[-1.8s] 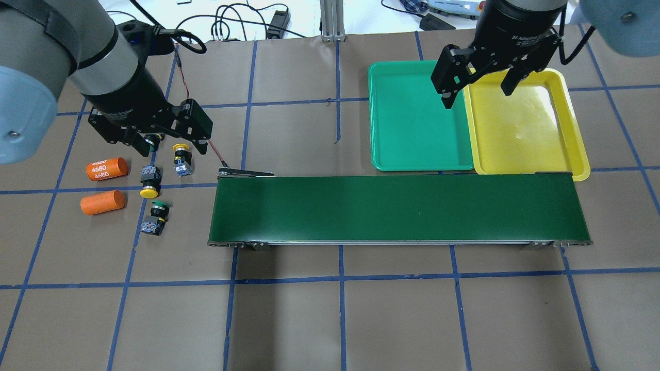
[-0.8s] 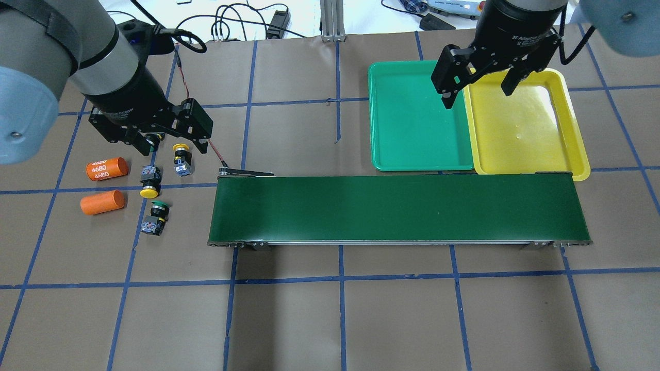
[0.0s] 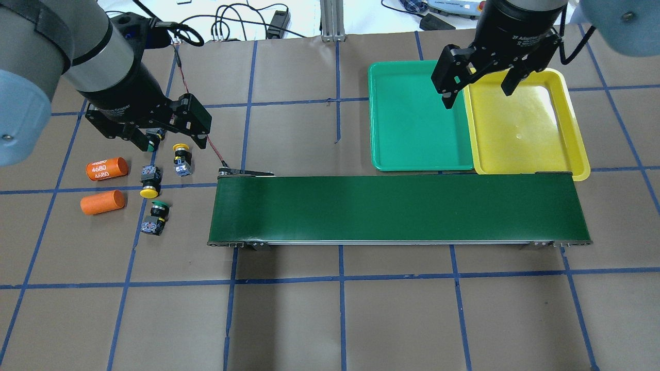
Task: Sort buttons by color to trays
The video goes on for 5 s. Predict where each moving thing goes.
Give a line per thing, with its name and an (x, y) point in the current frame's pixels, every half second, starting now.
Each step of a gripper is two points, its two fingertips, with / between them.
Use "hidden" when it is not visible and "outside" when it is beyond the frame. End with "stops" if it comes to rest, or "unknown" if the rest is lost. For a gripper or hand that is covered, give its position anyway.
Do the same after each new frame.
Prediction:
robot's left gripper: (150, 147)/(202, 144) (148, 148)/(201, 146) (152, 150)/(203, 149) (158, 148)/(208, 145) (148, 147)/(198, 144) (145, 147)/(195, 143) (145, 147)/(195, 143) (144, 140)/(193, 136) (142, 139)/(192, 135) (132, 151)/(180, 145) (75, 160)/(120, 147)

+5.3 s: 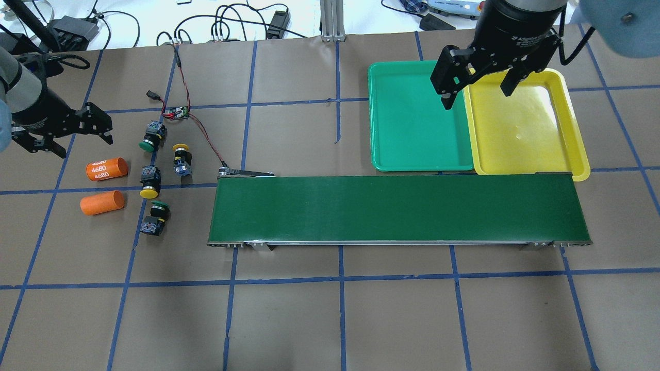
orange cylinder labeled 4680: (106, 169) (106, 169) (106, 169) (106, 169) (106, 169) (106, 169) (107, 167) (107, 164) (109, 160) (114, 156) (137, 159)
robot's left gripper: (67, 154)/(110, 142) (75, 145)/(114, 139) (74, 155)/(110, 150) (86, 156)/(119, 152) (88, 159)/(121, 155) (89, 161)/(122, 157) (90, 163)/(123, 160) (89, 165)/(123, 161) (99, 167)/(122, 165) (106, 161)/(124, 160) (115, 146)/(132, 150)

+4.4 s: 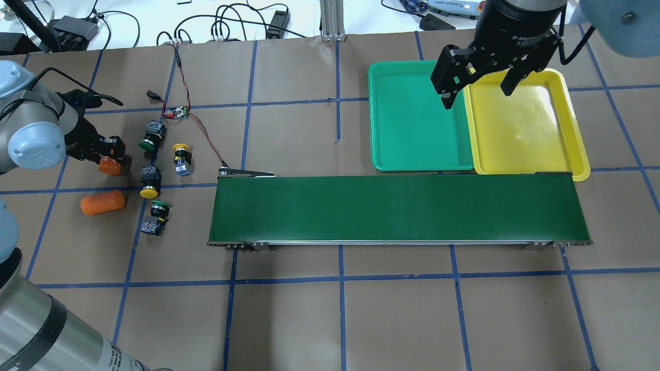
orange cylinder labeled 4680: (111, 156) (135, 159) (159, 162) (182, 166) (214, 181) (240, 195) (245, 203) (252, 208) (261, 208) (271, 208) (281, 208)
robot's left gripper: (106, 163)/(123, 162) (114, 146)/(131, 149) (141, 163)/(154, 173) (173, 166)/(181, 182) (214, 179)/(217, 198) (235, 190)/(237, 209) (238, 200)/(239, 219) (239, 194)/(242, 229) (223, 172)/(231, 210) (154, 145)/(181, 174) (77, 155)/(118, 162)
robot's right gripper: (447, 104)/(502, 92) (447, 104)/(502, 92) (447, 104)/(502, 92) (447, 104)/(502, 92) (447, 104)/(502, 92) (448, 104)/(503, 92) (449, 102)/(504, 90) (452, 109)/(507, 96) (447, 121)/(501, 109) (439, 153)/(487, 142) (437, 172)/(478, 153)

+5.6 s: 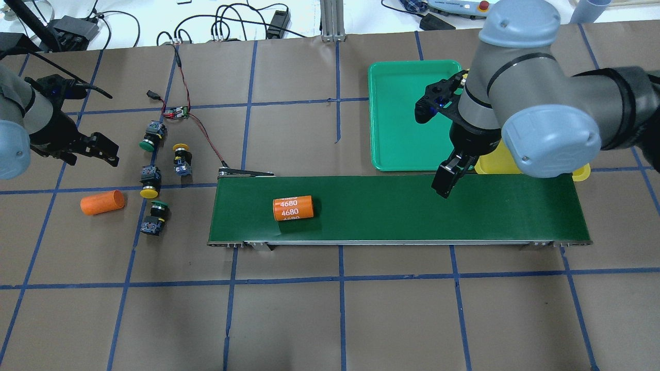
orange cylinder labeled 4680: (293, 208) (303, 208) (314, 208) (324, 208) (334, 208) (343, 208) (353, 206) (362, 204) (372, 204) (382, 204) (391, 205)
plain orange cylinder: (102, 202) (102, 202) (102, 202) (102, 202) (102, 202) (101, 202) (103, 202) (104, 202) (102, 201) (99, 189) (140, 169)
robot's left gripper: (76, 162)/(115, 163) (77, 180)/(112, 181) (81, 189)/(115, 188) (75, 192)/(110, 190) (78, 195)/(113, 193) (81, 199)/(115, 196) (82, 198)/(116, 195) (86, 199)/(119, 196) (88, 200)/(120, 197) (82, 185)/(114, 183) (130, 157)/(162, 160)
robot's right gripper: (442, 192)/(469, 164) (455, 205)/(472, 172) (478, 207)/(481, 169) (493, 210)/(490, 171) (504, 211)/(498, 172) (522, 217)/(516, 179) (524, 219)/(514, 181) (520, 227)/(512, 188) (518, 230)/(510, 191) stops

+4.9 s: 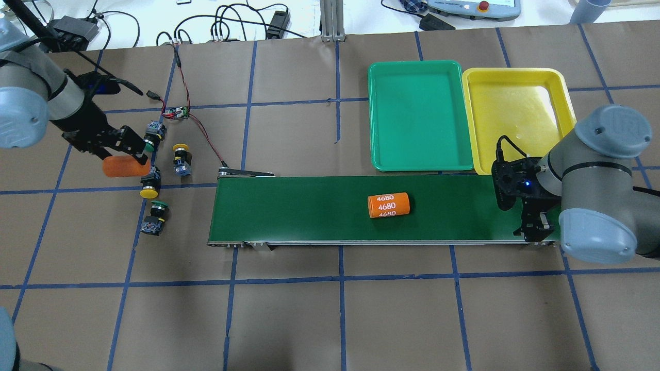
orange cylinder labeled 4680: (389, 205) (398, 204) (408, 204) (417, 204) (428, 204) (438, 204) (448, 204) (459, 204) (470, 204) (480, 204) (490, 204)
plain orange cylinder: (126, 166) (180, 179) (213, 197) (233, 202) (241, 200) (248, 198) (259, 199) (269, 201) (279, 201) (289, 201) (299, 201)
robot's left gripper: (113, 161)/(145, 162) (166, 169)/(199, 173) (198, 192)/(232, 193) (217, 198)/(252, 197) (218, 197)/(256, 195) (212, 188)/(252, 184) (156, 152)/(197, 149) (138, 156)/(177, 150) (143, 158)/(179, 151) (154, 161)/(187, 154) (164, 169)/(195, 160)

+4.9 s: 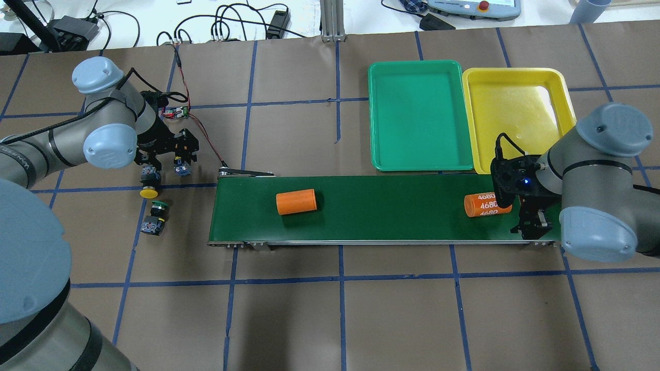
orange cylinder labeled 4680: (488, 204) (498, 204) (507, 204) (517, 204) (529, 204) (539, 204) (549, 204) (560, 204) (569, 204) (575, 204) hidden
plain orange cylinder: (296, 201) (306, 201) (316, 201) (325, 201) (335, 201) (345, 201) (355, 201) (364, 201) (374, 201) (383, 201) (393, 201)
yellow push button: (183, 160) (177, 154) (179, 149) (202, 156) (218, 181) (225, 193) (236, 196) (246, 194) (256, 194) (265, 194) (274, 194)
robot's left gripper: (161, 167)/(194, 159) (173, 164)/(188, 160) (168, 149)/(181, 146) (200, 154)/(214, 153) (214, 191)/(228, 191) (220, 192)/(234, 191) (219, 193)/(246, 193) (201, 184)/(242, 184) (138, 163)/(178, 162) (117, 144)/(153, 146) (117, 130)/(149, 136)

